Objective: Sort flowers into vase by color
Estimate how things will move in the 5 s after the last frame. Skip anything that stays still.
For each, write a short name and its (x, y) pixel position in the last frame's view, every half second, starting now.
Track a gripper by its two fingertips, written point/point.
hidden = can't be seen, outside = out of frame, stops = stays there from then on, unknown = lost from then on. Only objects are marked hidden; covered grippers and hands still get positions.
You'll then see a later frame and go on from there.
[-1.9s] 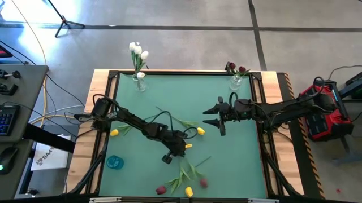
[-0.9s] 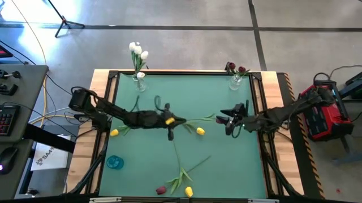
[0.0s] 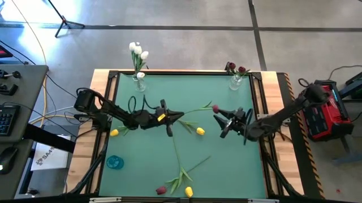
red tulip: (201, 109) (200, 105) (200, 100) (203, 108) (205, 114) (205, 115) (212, 112) (232, 102) (253, 92) (260, 83) (259, 74)
yellow tulip: (184, 122) (184, 122) (184, 122) (184, 122) (184, 122) (184, 122) (188, 122) (198, 120) (208, 118) (212, 117) (212, 117)
robot's left gripper: (184, 113)/(184, 113) (182, 109)/(182, 109) (182, 108)/(182, 108) (185, 116)/(185, 116) (186, 119)/(186, 119) (187, 124)/(187, 124) (185, 122)/(185, 125) stops
robot's right gripper: (214, 115)/(218, 110) (213, 116)/(216, 110) (203, 119)/(206, 115) (190, 120)/(191, 115) (187, 116)/(189, 113) (187, 116)/(187, 116) (193, 115)/(193, 115) (222, 103)/(222, 103) (240, 91)/(240, 91) (253, 78)/(253, 78) (255, 63)/(255, 63)

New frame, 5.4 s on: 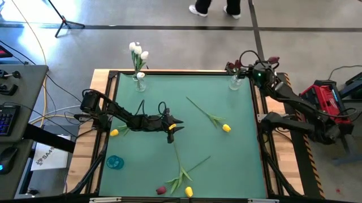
red tulip: (259, 67) (257, 68) (255, 69) (252, 67) (248, 66) (244, 64) (240, 61) (236, 59) stops
robot's left gripper: (183, 123)/(184, 127) (183, 123)/(184, 127) (183, 122)/(184, 126) (183, 121)/(184, 125) (183, 121)/(184, 125) (183, 119)/(184, 123) (183, 120)/(184, 124) (183, 120)/(184, 124) (182, 120)/(183, 123) (177, 121)/(178, 124) (164, 123)/(165, 127)
robot's right gripper: (249, 65)/(249, 65) (249, 67)/(249, 67) (246, 69)/(252, 68) (240, 70)/(246, 68) (241, 68)/(247, 66) (236, 66)/(242, 64) (239, 68)/(244, 64) (241, 79)/(246, 73) (251, 81)/(257, 76) (251, 83)/(258, 80) (233, 104)/(239, 100)

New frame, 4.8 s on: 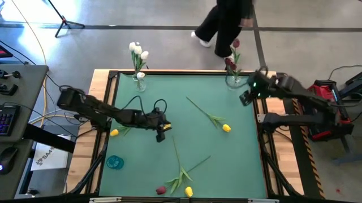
red tulip: (180, 177) (180, 177) (180, 177) (180, 177) (180, 177) (180, 171) (180, 159) (184, 151) (186, 148) stops
yellow tulip: (182, 171) (182, 171) (182, 171) (182, 171) (182, 171) (181, 164) (181, 153) (185, 147) (189, 143) (193, 140) (194, 139)
robot's left gripper: (171, 124)/(172, 128) (163, 124)/(165, 128) (174, 152)/(172, 156) (176, 146)/(175, 150) (176, 141)/(176, 146) (176, 137)/(176, 141) (168, 134)/(168, 139) (165, 137)/(166, 142) (166, 133)/(167, 137) stops
robot's right gripper: (244, 95)/(251, 91) (219, 121)/(221, 116) (215, 132)/(216, 127) (202, 159)/(199, 152) (191, 175)/(189, 167) (190, 167)/(190, 166) (190, 149)/(190, 149) (197, 141)/(197, 141) (181, 145)/(182, 142) (196, 139)/(197, 135) (187, 142)/(188, 139)

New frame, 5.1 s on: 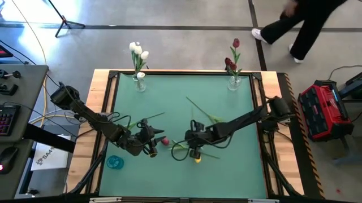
red tulip: (187, 148) (187, 148) (184, 143) (182, 138) (191, 144) (191, 143) (190, 142) (187, 135) (192, 122) (214, 111) (229, 105)
yellow tulip: (194, 139) (194, 139) (194, 136) (195, 129) (197, 124) (197, 125) (197, 125) (199, 125) (205, 120) (212, 126) (214, 132)
robot's right gripper: (187, 144)/(188, 140) (186, 150)/(187, 144) (186, 147)/(186, 147) (181, 133)/(181, 132) (193, 128)/(193, 128) (189, 144)/(190, 139) (189, 143)/(190, 139) (187, 137)/(187, 137) (187, 124)/(187, 124) (217, 108)/(217, 108) (235, 98)/(235, 98)

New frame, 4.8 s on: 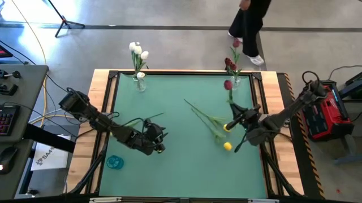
red tulip: (232, 103) (223, 109) (215, 130) (214, 129) (214, 129) (215, 129) (214, 128) (213, 126) (214, 125) (213, 124) (213, 119)
robot's left gripper: (166, 129)/(168, 133) (177, 121)/(179, 125) (188, 129)/(188, 135) (206, 132)/(205, 138) (209, 128)/(208, 138) (211, 128)/(210, 136) (215, 134)/(214, 136) (213, 136)/(212, 136) (210, 136)/(210, 136) stops
robot's right gripper: (231, 103)/(231, 103) (223, 108)/(223, 108) (214, 130)/(214, 130) (207, 127)/(207, 127) (210, 129)/(210, 129) (210, 128)/(210, 128) (209, 127)/(209, 127) (205, 127)/(204, 124) (204, 131)/(204, 125) (208, 128)/(208, 123) (208, 124)/(208, 123)

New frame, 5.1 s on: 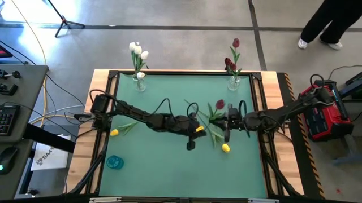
red tulip: (213, 118) (233, 99) (243, 88) (252, 77) (259, 69) (255, 72) (251, 74) (246, 76) (240, 78) (243, 76) (243, 76)
robot's left gripper: (206, 134)/(206, 135) (198, 129)/(198, 131) (194, 125)/(194, 127) (191, 129)/(191, 131) (186, 128)/(185, 130) (184, 122)/(184, 124) (183, 120)/(183, 122) (177, 121)/(178, 123) (175, 122)/(175, 124) (153, 126)/(154, 128) (140, 123)/(142, 125)
robot's right gripper: (209, 120)/(209, 120) (230, 100)/(230, 100) (252, 83)/(252, 83) (265, 74)/(265, 74) (255, 67)/(255, 67) (245, 69)/(245, 69) (241, 72)/(248, 72) (247, 74)/(254, 73) (242, 87)/(244, 81) (237, 103)/(235, 95) (221, 111)/(221, 104)

